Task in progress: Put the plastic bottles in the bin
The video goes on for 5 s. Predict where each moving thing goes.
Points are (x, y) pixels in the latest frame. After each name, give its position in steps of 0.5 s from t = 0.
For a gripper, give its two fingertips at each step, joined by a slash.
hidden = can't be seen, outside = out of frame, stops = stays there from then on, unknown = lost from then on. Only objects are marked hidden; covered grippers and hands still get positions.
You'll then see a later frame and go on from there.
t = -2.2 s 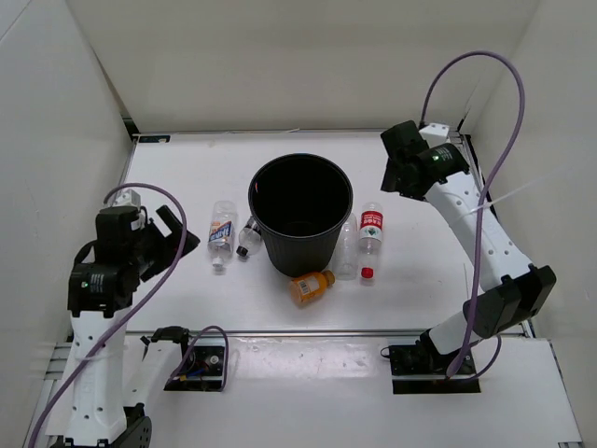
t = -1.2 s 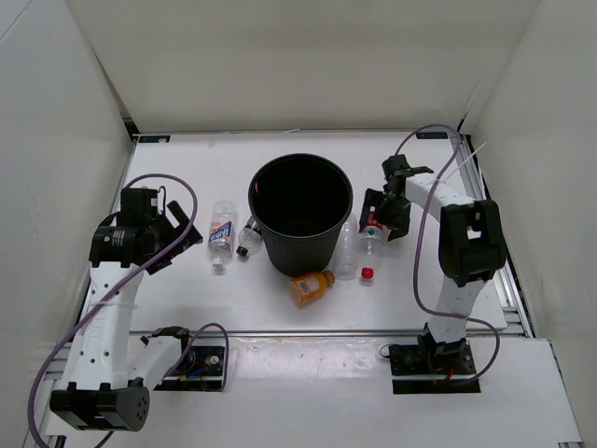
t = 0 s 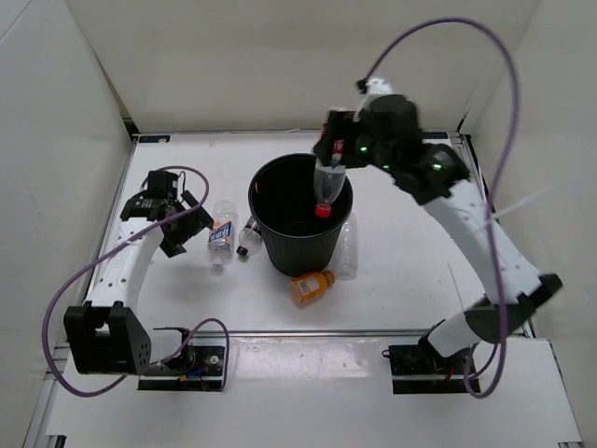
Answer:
clear bottle with red label and red cap: (330, 170) (290, 223) (290, 222) (290, 221) (290, 221) (292, 219) (296, 215) (296, 215) (294, 212) (300, 203) (306, 199)
clear bottle with blue and orange label: (221, 234) (221, 234) (215, 207) (222, 137) (285, 170) (304, 215) (287, 222) (287, 222) (288, 222) (295, 220) (294, 214)
clear unlabelled bottle: (346, 245) (346, 245) (349, 245) (353, 245) (349, 245) (352, 244) (361, 237) (394, 167) (313, 193) (311, 216) (315, 212)
robot's left gripper: (185, 249)/(210, 228) (206, 234)/(232, 220) (210, 241)/(232, 232) (186, 130)/(205, 116) (304, 179)/(325, 178) (269, 147)/(305, 142) (193, 231)/(222, 210) (198, 260)/(220, 236) (212, 251)/(237, 231) (233, 231)/(259, 219) (251, 231)/(260, 227)
robot's right gripper: (314, 149)/(344, 148) (313, 164)/(351, 157) (330, 179)/(368, 172) (344, 193)/(380, 196) (362, 206)/(393, 220) (347, 224)/(376, 235) (348, 241)/(365, 247) (384, 148)/(402, 161) (304, 169)/(336, 172) (341, 168)/(375, 169) (355, 182)/(388, 184)

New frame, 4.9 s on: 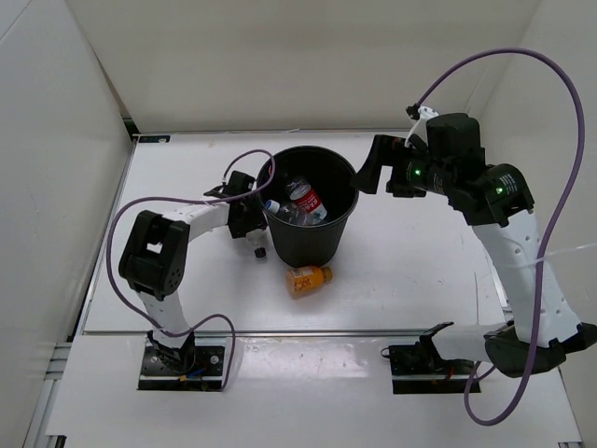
clear bottle with red label and red cap: (306, 199) (306, 199) (306, 199) (305, 197) (304, 197) (304, 194) (305, 186) stops
small clear bottle with black cap: (254, 232) (245, 208) (289, 142) (316, 180) (326, 193) (326, 191) (326, 184) stops
orange bottle: (308, 279) (308, 279) (308, 279) (308, 279) (308, 279) (309, 279) (314, 279) (331, 287) (349, 289) stops
robot's left gripper: (246, 234)/(263, 228) (223, 204)/(238, 195) (293, 145)/(314, 144) (230, 129)/(268, 125) (181, 238)/(214, 227) (171, 252)/(206, 241) (163, 258)/(198, 246) (155, 263)/(190, 248) (161, 266)/(195, 251) stops
robot's right gripper: (352, 181)/(386, 184) (356, 197)/(388, 201) (356, 222)/(387, 229) (351, 280)/(373, 259) (316, 320)/(320, 286) (291, 291)/(296, 257) (290, 282)/(296, 254) (295, 295)/(296, 290) (288, 288)/(300, 263) (332, 287)/(358, 268) (332, 300)/(356, 284)

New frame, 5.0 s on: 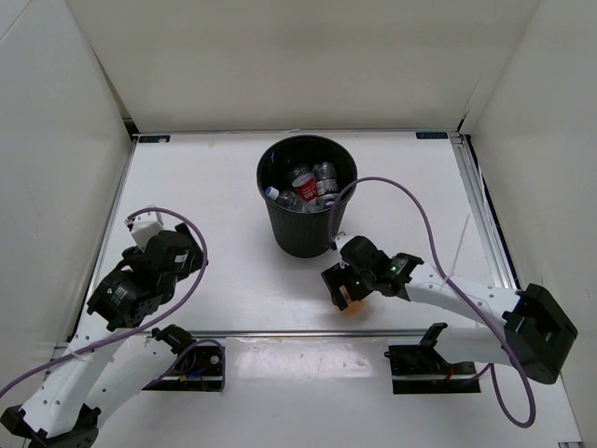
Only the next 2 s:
orange bottle: (348, 293) (342, 290) (336, 220) (303, 159) (302, 178)
robot's left gripper: (163, 265)/(197, 250) (160, 271)/(194, 255) (162, 268)/(194, 250) (168, 257)/(201, 241) (165, 246)/(199, 230)
robot's right gripper: (334, 300)/(357, 284) (334, 311)/(350, 299) (326, 233)/(346, 218) (295, 169)/(327, 158) (350, 164)/(386, 165)

